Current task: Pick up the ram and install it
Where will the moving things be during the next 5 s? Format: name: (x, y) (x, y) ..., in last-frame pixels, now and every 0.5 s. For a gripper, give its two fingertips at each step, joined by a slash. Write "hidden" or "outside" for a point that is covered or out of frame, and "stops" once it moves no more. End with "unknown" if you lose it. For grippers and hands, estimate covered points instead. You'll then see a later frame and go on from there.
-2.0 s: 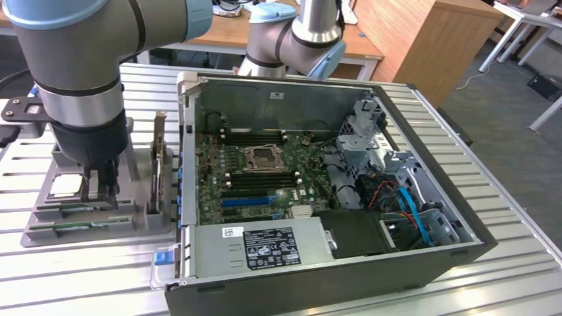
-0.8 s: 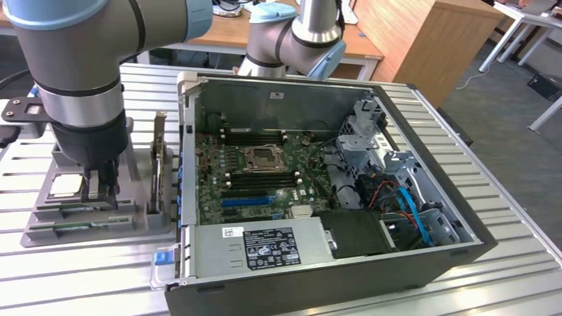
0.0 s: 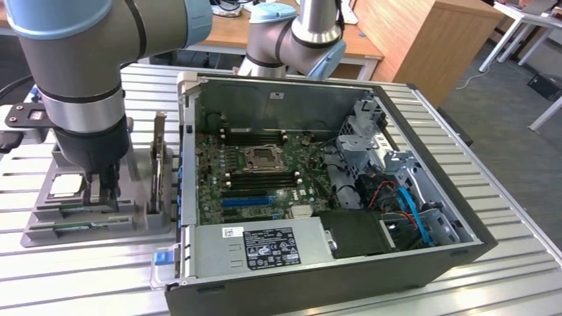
gripper: (137, 188)/(133, 201) (135, 188)/(131, 201) (129, 188)/(125, 201) (129, 188)/(125, 201) (128, 191)/(124, 203) stops

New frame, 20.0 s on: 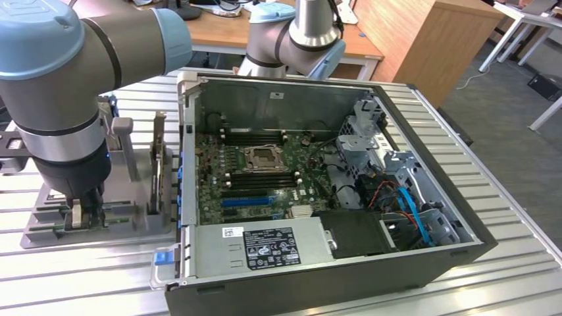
green RAM stick: (80, 226) (80, 225) (79, 223) (77, 221) (76, 216) (73, 211) (69, 205) (64, 197) (59, 189) (53, 181) (48, 173)
gripper: (123, 211)/(123, 212) (123, 210)/(123, 211) (122, 208)/(122, 209) (121, 206)/(121, 207) (118, 201)/(118, 202) (115, 195)/(114, 196) (111, 189)/(111, 190) (107, 181)/(107, 182) (102, 174)/(102, 175) (97, 166)/(97, 167) (93, 158)/(92, 159)

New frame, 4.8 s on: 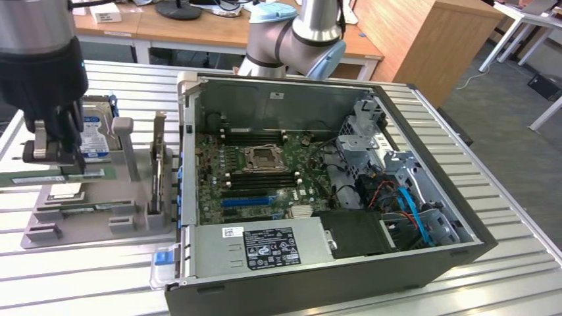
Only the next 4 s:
green RAM stick: (50, 176) (45, 168) (40, 160) (36, 154) (32, 147) (32, 147) (34, 147) (40, 147) (51, 147)
gripper: (95, 161)/(94, 162) (90, 154)/(90, 155) (86, 146)/(85, 147) (82, 139)/(81, 140) (78, 134)/(78, 135) (78, 133)/(77, 134) (78, 133)/(78, 134) (84, 133)/(83, 134) (91, 133)/(90, 134)

